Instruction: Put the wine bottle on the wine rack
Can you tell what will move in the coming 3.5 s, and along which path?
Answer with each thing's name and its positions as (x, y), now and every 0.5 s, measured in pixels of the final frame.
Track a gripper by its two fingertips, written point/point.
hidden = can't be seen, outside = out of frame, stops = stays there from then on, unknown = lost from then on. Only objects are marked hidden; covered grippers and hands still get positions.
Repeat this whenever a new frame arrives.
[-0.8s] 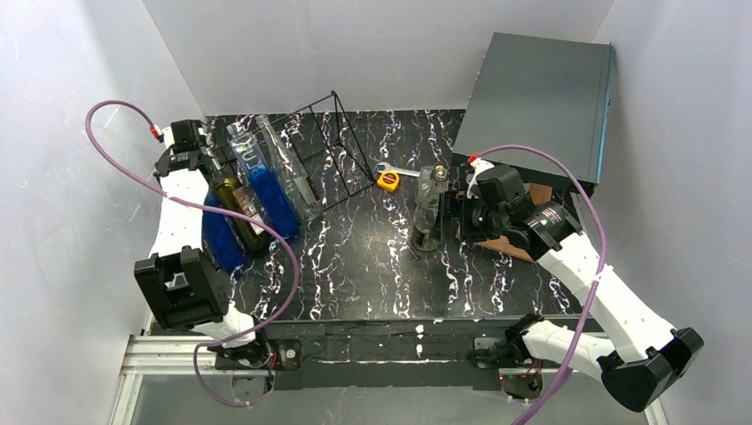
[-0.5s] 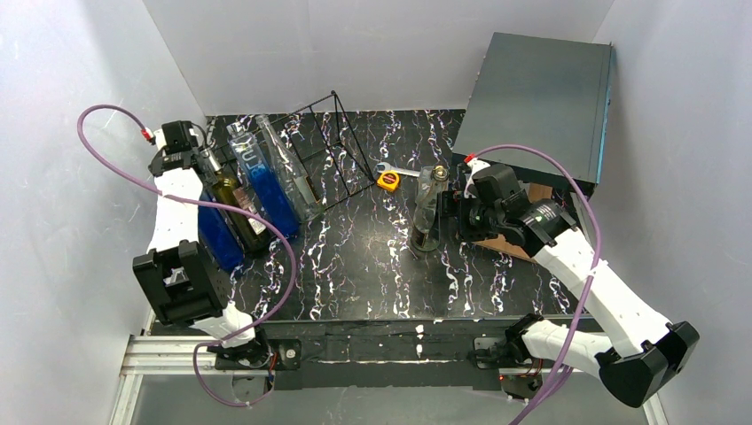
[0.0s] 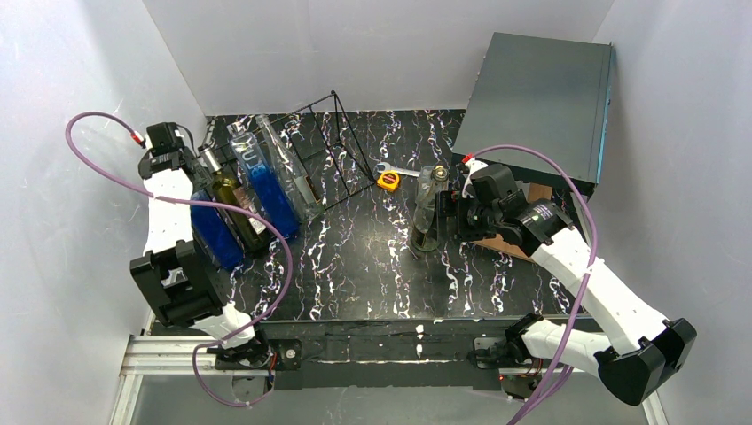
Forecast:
robot's left gripper: (178, 201)/(199, 189) (181, 212)/(209, 194) (177, 205)/(206, 184) (235, 178)/(266, 167) (303, 177)/(333, 186) (357, 200)/(384, 218) (400, 198)/(429, 219) (414, 188)/(444, 208)
robot's right gripper: (429, 233)/(461, 231) (429, 236)/(462, 233) (430, 236)/(463, 233) (436, 233)/(469, 230) (454, 221)/(491, 217) (486, 202)/(528, 199) (502, 204)/(546, 201) (508, 209)/(552, 205)

